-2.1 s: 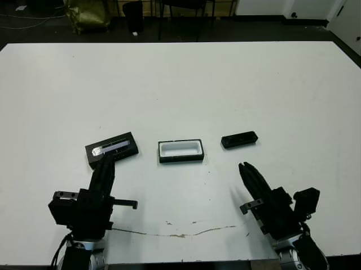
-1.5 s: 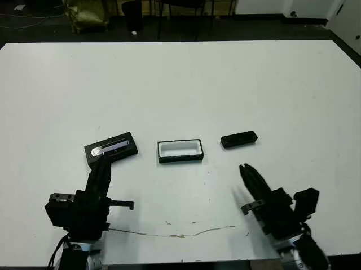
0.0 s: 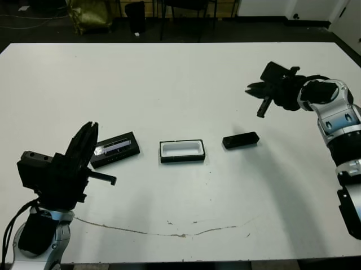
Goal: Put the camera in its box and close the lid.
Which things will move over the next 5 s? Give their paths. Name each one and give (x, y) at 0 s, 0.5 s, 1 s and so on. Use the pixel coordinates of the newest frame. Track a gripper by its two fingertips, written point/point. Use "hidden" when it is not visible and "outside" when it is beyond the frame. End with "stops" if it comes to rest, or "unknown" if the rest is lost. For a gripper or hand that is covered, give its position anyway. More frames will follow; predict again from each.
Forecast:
small black camera: (240, 140) (240, 140) (241, 140) (241, 141) (243, 144) (243, 146) (243, 148) (242, 150) stops
left gripper: (91, 121)/(97, 123) (92, 123)/(98, 124) (93, 124)/(99, 125) (94, 125)/(100, 127) (96, 127)/(102, 128) (98, 127)/(103, 128) stops
right gripper: (245, 91)/(247, 86) (243, 108)/(245, 103) (242, 122)/(243, 117) (242, 132)/(243, 127) (245, 136)/(245, 130) (247, 141)/(248, 136) (249, 144)/(249, 139) (249, 146)/(249, 142) (249, 148)/(249, 143) (248, 148)/(248, 143) (256, 132)/(257, 127)

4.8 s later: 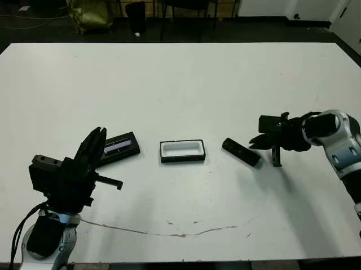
small black camera: (241, 152) (241, 152) (241, 152) (241, 152) (241, 152) (241, 152) (241, 152) (241, 151) (240, 149) (239, 148) (219, 128)
right gripper: (249, 147)/(249, 142) (268, 110)/(270, 104) (253, 127)/(256, 120) (247, 152)/(259, 126) (242, 169)/(258, 132) (239, 172)/(255, 138) (236, 171)/(254, 141) (235, 165)/(252, 139) (234, 159)/(247, 140) (234, 153)/(241, 142) (215, 134)/(220, 123)

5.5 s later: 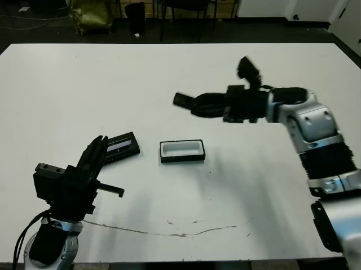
small black camera: (194, 105) (187, 123) (186, 129) (184, 131) (182, 136) (182, 142) (182, 146) (181, 147) stops
right gripper: (191, 112)/(196, 98) (184, 131)/(186, 116) (185, 136)/(185, 122) (184, 139)/(183, 124) (182, 143)/(180, 129) (182, 149)/(179, 135) (182, 152)/(180, 138) (182, 153)/(180, 139) (181, 154)/(179, 140) (180, 155)/(177, 134) (178, 166)/(175, 132)

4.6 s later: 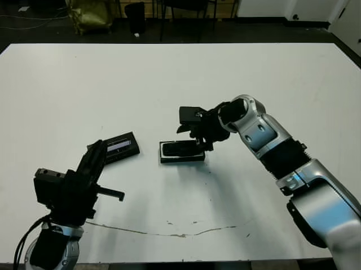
left gripper: (101, 140)/(106, 141) (100, 139)/(105, 140) (99, 139)/(104, 140) (98, 139)/(103, 140) (94, 138)/(100, 139) (80, 125)/(88, 130) (79, 100)/(95, 122) (101, 112)/(111, 146) (107, 125)/(112, 160) (112, 130)/(116, 164) (113, 132)/(116, 167)
right gripper: (180, 155)/(177, 133) (178, 168)/(175, 132) (190, 149)/(194, 120) (203, 130)/(214, 108) (222, 121)/(236, 108) (262, 150)/(267, 146) (268, 148)/(273, 145) (269, 146)/(274, 143) (264, 150)/(269, 147) stops

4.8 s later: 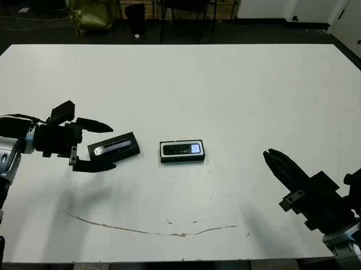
black box lid: (113, 150) (113, 150) (113, 150) (113, 150) (113, 150) (113, 150) (113, 150) (126, 129) (153, 114) (174, 124) (176, 131)
left gripper: (113, 130)/(117, 166) (112, 134)/(116, 169) (109, 139)/(114, 172) (106, 143)/(113, 174) (104, 144)/(112, 171) (103, 144)/(112, 167) (103, 144)/(111, 163) (114, 125)/(123, 144) (140, 109)/(150, 131) (161, 118)/(170, 139) (163, 124)/(170, 145)
right gripper: (263, 152)/(269, 149) (266, 152)/(271, 150) (267, 153)/(272, 150) (269, 154)/(274, 151) (270, 154)/(275, 151) (270, 154)/(275, 152) (271, 155)/(276, 152) (263, 158)/(268, 155) (257, 160)/(262, 157) stops

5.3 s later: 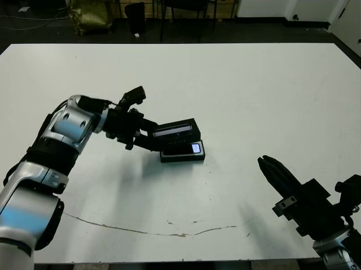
black box lid: (174, 134) (171, 138) (174, 141) (178, 143) (180, 145) (179, 146) (179, 146) (181, 146) (184, 147) stops
left gripper: (161, 128)/(169, 148) (159, 133)/(166, 153) (162, 134)/(168, 155) (166, 136)/(170, 157) (168, 138)/(172, 160) (167, 139)/(173, 161) (167, 140)/(174, 163) (169, 140)/(175, 163) (173, 140)/(178, 163) (174, 140)/(178, 163) (186, 140)/(177, 179)
right gripper: (258, 158)/(263, 156) (261, 157)/(266, 155) (261, 159)/(266, 156) (262, 160)/(266, 157) (262, 160)/(267, 157) (263, 160)/(268, 157) (262, 162)/(267, 159) (263, 163)/(268, 160) (265, 164)/(269, 161) stops

